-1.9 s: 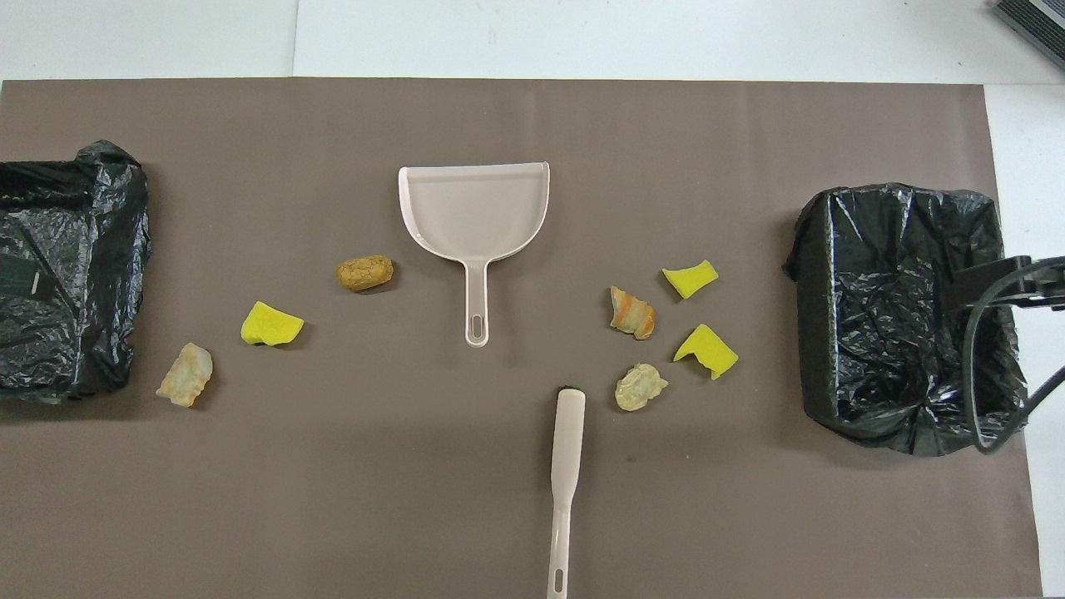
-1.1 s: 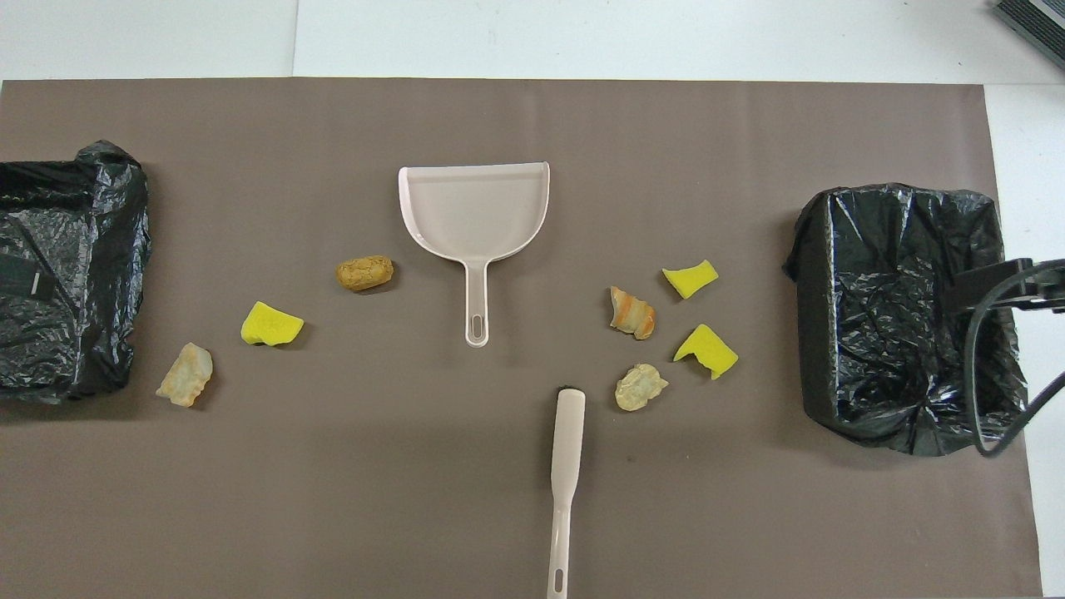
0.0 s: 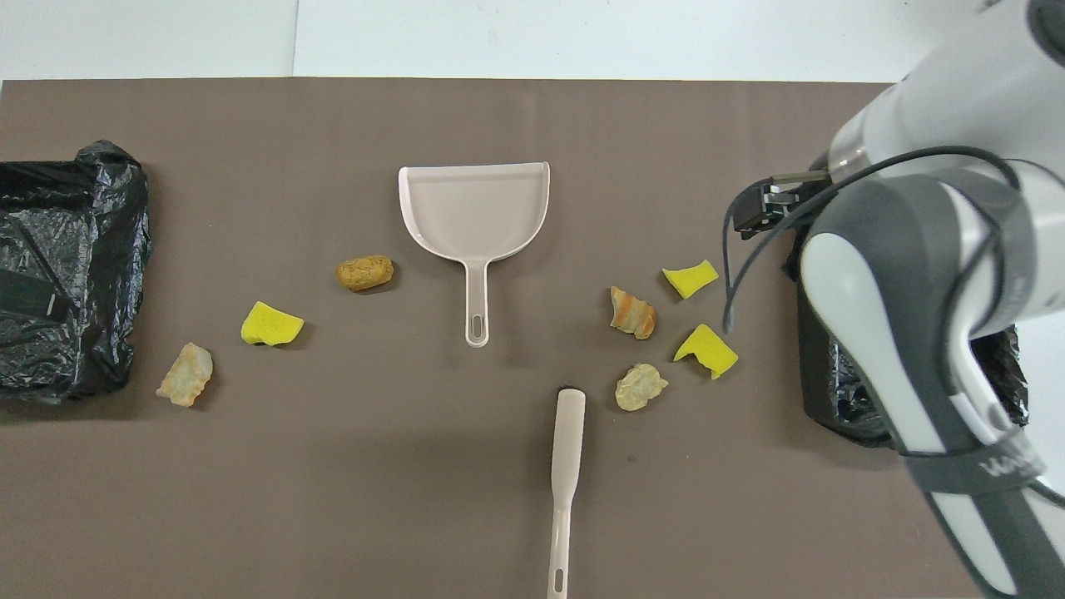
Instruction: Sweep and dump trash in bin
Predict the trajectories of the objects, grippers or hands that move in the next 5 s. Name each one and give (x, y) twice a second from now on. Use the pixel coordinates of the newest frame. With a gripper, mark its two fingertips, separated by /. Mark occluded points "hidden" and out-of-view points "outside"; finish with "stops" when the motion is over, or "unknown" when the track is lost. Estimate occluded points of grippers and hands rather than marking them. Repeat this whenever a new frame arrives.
pale pink hand brush: (564, 486) (564, 486) (564, 486) (564, 486) (564, 486) (564, 486) (532, 485) (446, 483) (328, 455) (211, 426) (174, 431)
robot's left gripper: (55, 309)/outside (298, 447)/(202, 428) (504, 540)/(421, 528) (601, 539)/(533, 540) (605, 547)/(539, 547) (601, 554)/(544, 553) (562, 557)/(543, 557) (493, 575)/(473, 578) (358, 530)/(336, 539) (247, 480)/(227, 492) (215, 492)/(194, 502)
robot's right gripper: (824, 226)/(746, 230) (720, 233)/(648, 233) (718, 227)/(647, 226) (719, 227)/(648, 226) (719, 227)/(648, 227) (719, 228)/(647, 227) (718, 228)/(647, 228) (707, 232)/(636, 232) (607, 282)/(537, 276) (535, 308)/(472, 300) (507, 321)/(446, 317)

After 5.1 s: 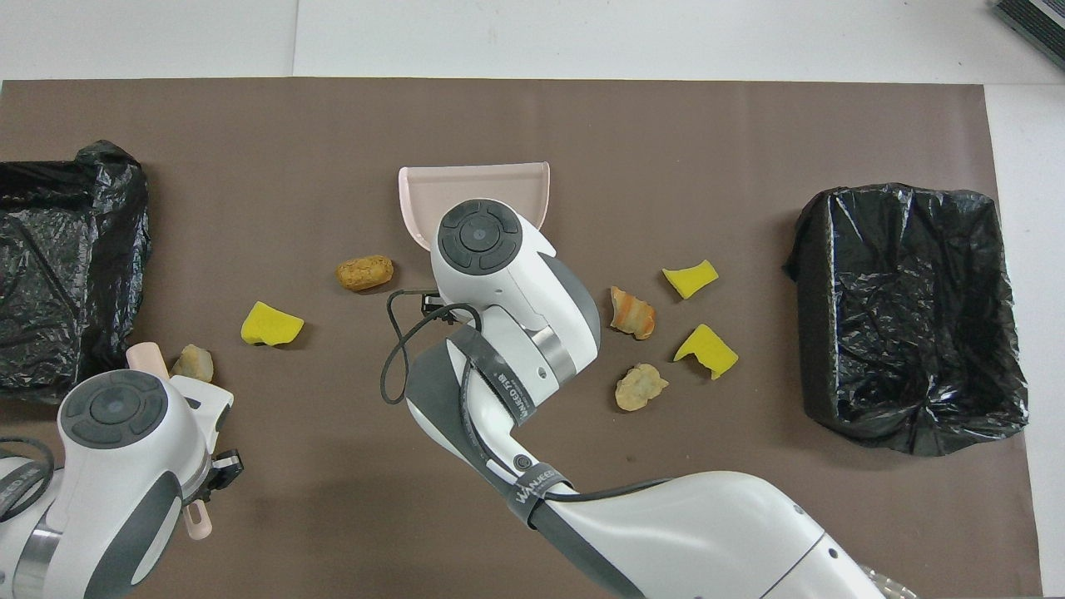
pale pink dustpan: (474, 223) (481, 218) (500, 207) (502, 244) (492, 291) (484, 312) (473, 316) (471, 316) (470, 309) (487, 270) (586, 219)
pale pink hand brush: (170, 434) (188, 432) (226, 412) (249, 388) (234, 371) (256, 363) (340, 364) (412, 364) (403, 367) (372, 401) (395, 459)
brown nugget: (364, 271) (364, 271) (364, 271) (364, 271) (364, 271) (377, 271) (411, 270) (432, 262) (443, 256) (477, 219) (581, 163)
yellow-green sponge piece: (271, 324) (271, 324) (296, 317) (333, 307) (335, 308) (351, 310) (393, 317) (454, 317) (473, 311) (496, 279) (592, 230)
large bread chunk: (186, 374) (206, 363) (254, 347) (288, 337) (285, 336) (311, 343) (384, 361) (452, 360) (465, 354) (478, 320) (571, 271)
robot's left gripper: (204, 493)/(183, 503) (205, 496)/(183, 502) (238, 478)/(217, 479) (250, 456)/(228, 455) (222, 443)/(200, 444) (253, 413)/(233, 414) (335, 421)/(317, 419) (423, 438)/(404, 436) (413, 439)/(394, 438) (375, 465)/(354, 466) (409, 534)/(388, 536)
robot's right gripper: (507, 318)/(451, 317) (489, 319)/(468, 319) (528, 295)/(505, 299) (601, 301)/(587, 317) (617, 302)/(613, 324) (582, 307)/(580, 329) (574, 311)/(572, 332) (575, 311)/(572, 332) (575, 311)/(572, 332) (589, 295)/(582, 315) (698, 252)/(687, 273)

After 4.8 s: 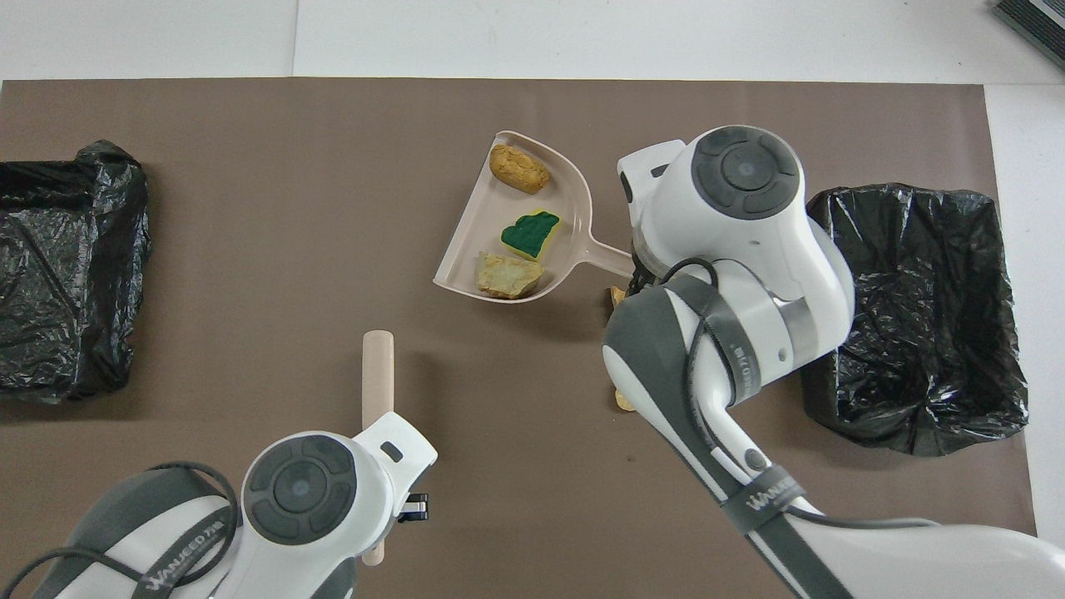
pale pink dustpan: (522, 223) (713, 212) (905, 238) (1008, 284) (1035, 304) (1036, 306) (1052, 307) (1056, 304) (902, 251) (706, 204) (560, 204)
pale pink hand brush: (376, 441) (434, 494) (473, 530) stops
brown nugget: (519, 168) (703, 153) (882, 177) (979, 224) (998, 248) (988, 261) (968, 285) (952, 304) hidden (952, 304) (952, 304)
yellow-green sponge piece: (531, 235) (714, 222) (899, 244) (1004, 287) (1017, 302) (964, 305) (932, 307) (907, 308) hidden (907, 308) (907, 308)
large bread chunk: (509, 275) (693, 265) (880, 292) (988, 338) (1018, 358) (979, 356) (931, 349) (894, 343) stops
robot's left gripper: (387, 509)/(366, 511) (460, 581)/(440, 583) outside outside outside (490, 491)/(419, 495) (351, 383)/(266, 376) (110, 339)/(7, 321) (97, 309)/outside stops
robot's right gripper: (645, 263)/(635, 284) (837, 240)/(826, 262) outside outside outside outside outside outside outside (792, 302)/(767, 314) (590, 310)/(566, 312)

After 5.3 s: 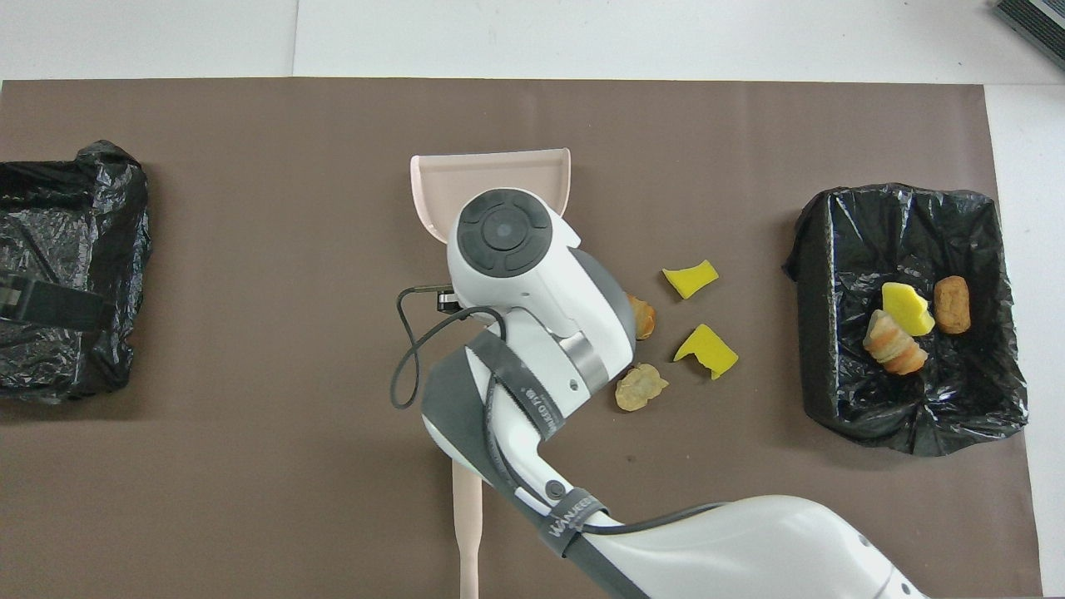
pale pink dustpan: (491, 210) (449, 220) (443, 225) (443, 225) (443, 225) (443, 225) (443, 225) (443, 225) (445, 223) (446, 250) (448, 296)
pale pink hand brush: (468, 531) (468, 531) (468, 531) hidden (468, 531) (468, 531) (468, 531) (472, 528) (510, 506) (616, 437) (717, 370)
robot's left gripper: (100, 315)/outside (87, 317)/outside (82, 319)/outside (106, 280)/outside (301, 244)/(215, 231) (451, 274)/(386, 264) (467, 289)/(406, 283) (457, 287)/(426, 286) (441, 290)/(421, 287) (354, 290)/(338, 275) (372, 329)/(364, 309)
robot's right gripper: (505, 311)/(483, 311) (458, 321)/(436, 321) (493, 341)/(428, 345) (519, 480)/(446, 486) (520, 567)/(452, 569) (501, 584)/(435, 584) (497, 589)/(434, 590) (474, 587)/(455, 587) (508, 562)/(490, 562) (645, 476)/(625, 476) (741, 414)/(723, 418)

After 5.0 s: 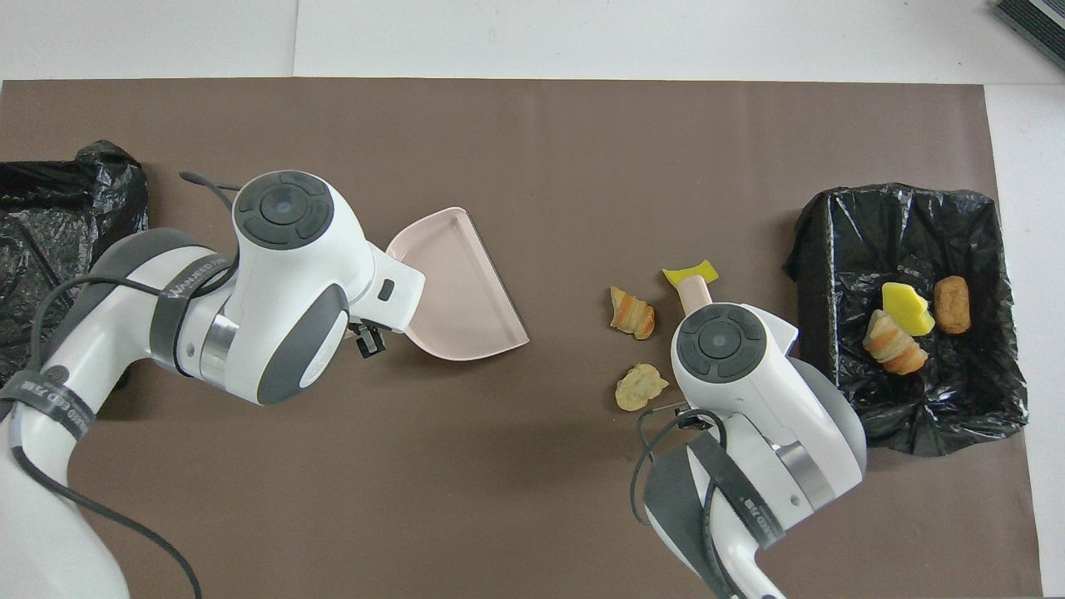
pale pink dustpan: (446, 295) (479, 331) (484, 364) (483, 368) (483, 368) (483, 368) (483, 368) (477, 364) (473, 361) (469, 359) (459, 353)
pale pink hand brush: (719, 369) (688, 391) (624, 402) (625, 398) (636, 408) (622, 408) (588, 399) (638, 355) (612, 363) (556, 418) (573, 413)
striped croissant piece: (631, 313) (631, 313) (582, 306) (579, 306) (579, 306) (576, 304) (570, 299) (566, 299) (535, 312) (470, 333) (459, 328)
small yellow-green sponge piece: (691, 278) (679, 286) (627, 306) (607, 325) (597, 328) (560, 335) (498, 344) (481, 341) (466, 344) (440, 354) (426, 347)
yellow-green sponge piece: hidden hidden (611, 383) (588, 363) (581, 362) (549, 366) (494, 374) (478, 372) (471, 371) (457, 375) (444, 373)
pale bread piece: (639, 388) (639, 388) (574, 415) (575, 414) (575, 414) (562, 410) (536, 401) (531, 393) (518, 392) (493, 402) (479, 395)
robot's left gripper: (369, 327)/(361, 308) (393, 358)/(388, 338) (401, 389)/(397, 368) (398, 394)/(395, 372) (398, 394)/(395, 373) (398, 394)/(394, 373) (397, 394)/(394, 373) (391, 392)/(387, 372) (392, 393)/(386, 372) (391, 392)/(386, 372) (377, 382)/(372, 362)
robot's right gripper: (740, 414)/(722, 418) (705, 435)/(688, 438) (645, 452)/(628, 456) (723, 421)/(704, 427) (726, 446)/(708, 453) (625, 475)/(608, 480) (571, 470)/(553, 475) (687, 375)/(670, 382) (627, 407)/(611, 415) (563, 473)/(547, 480) (595, 463)/(577, 467)

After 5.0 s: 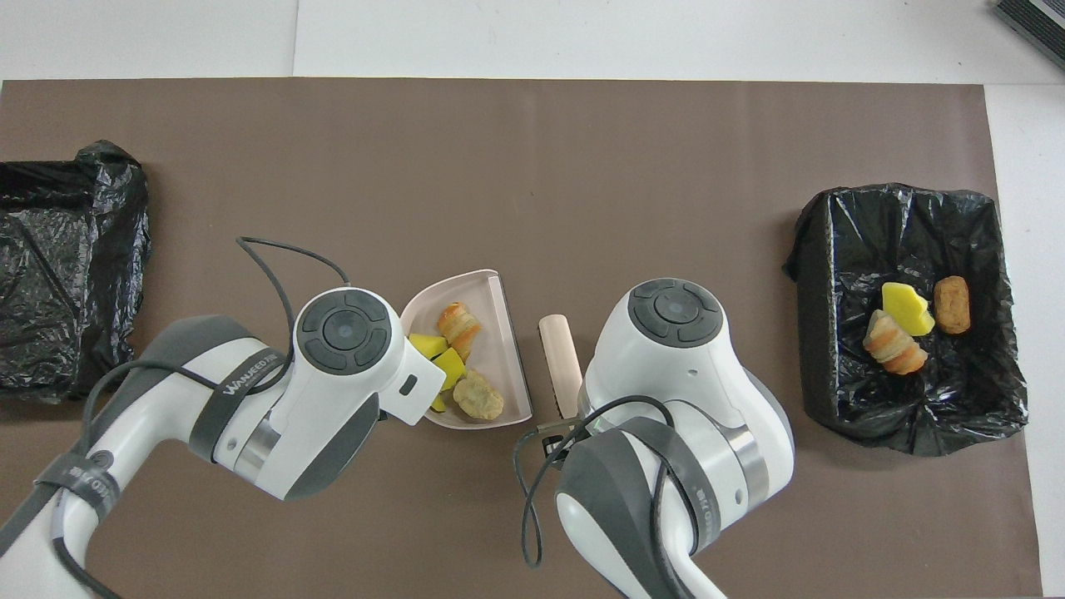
pale pink dustpan: (458, 353) (315, 333) (104, 323) (7, 341) hidden hidden hidden hidden (17, 198) (114, 223) (293, 225)
pale pink hand brush: (574, 413) (569, 430) (517, 462) (527, 480) (539, 480) (546, 473) stops
striped croissant piece: (458, 328) (332, 304) (166, 286) hidden hidden (3, 289) (28, 286) (64, 280) (67, 280) hidden hidden
small yellow-green sponge piece: (424, 346) (277, 324) (100, 304) hidden hidden hidden hidden (5, 298) (5, 298) (5, 298) hidden
yellow-green sponge piece: (443, 373) (297, 357) (123, 341) hidden hidden hidden hidden hidden hidden hidden hidden
pale bread piece: (478, 394) (338, 382) (163, 373) hidden hidden hidden hidden (12, 356) stops
robot's left gripper: (371, 379)/(367, 358) (219, 353)/(218, 329) outside outside outside outside outside outside outside outside (255, 290)/(240, 273)
robot's right gripper: (597, 464)/(578, 468) (595, 484)/(574, 485) (531, 520)/(511, 520) (538, 534)/(519, 534) (549, 530)/(531, 531) (556, 520)/(537, 520) (557, 513)/(531, 512) (558, 504)/(503, 502) (596, 471)/(525, 468) (700, 413)/(623, 409) (865, 330)/(782, 329)

